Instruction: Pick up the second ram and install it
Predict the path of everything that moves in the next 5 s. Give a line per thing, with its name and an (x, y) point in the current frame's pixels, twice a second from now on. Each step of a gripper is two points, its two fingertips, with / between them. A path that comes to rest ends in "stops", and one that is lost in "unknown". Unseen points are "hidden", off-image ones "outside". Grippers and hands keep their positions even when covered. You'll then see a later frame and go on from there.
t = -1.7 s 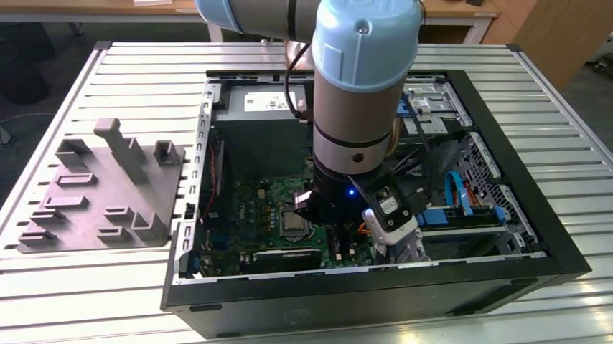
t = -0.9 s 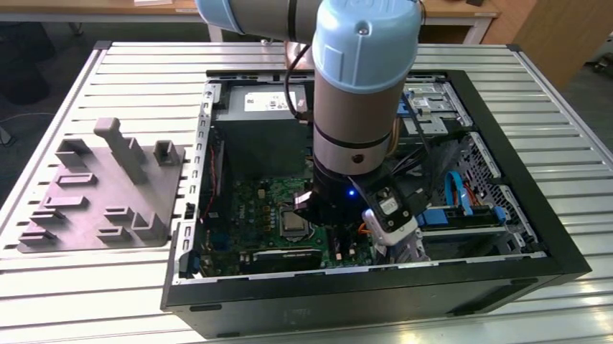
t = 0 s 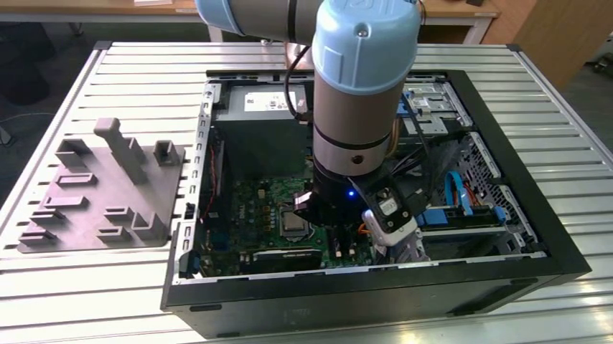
gripper: (342, 237)/(342, 237) (342, 237)/(342, 237) (342, 237)/(342, 237) (343, 235)/(342, 235) (344, 232)/(344, 232) (345, 227)/(345, 227) (345, 226)/(345, 226) (345, 223)/(344, 223) (344, 216)/(344, 216) (343, 209)/(343, 209) (342, 205)/(342, 205)

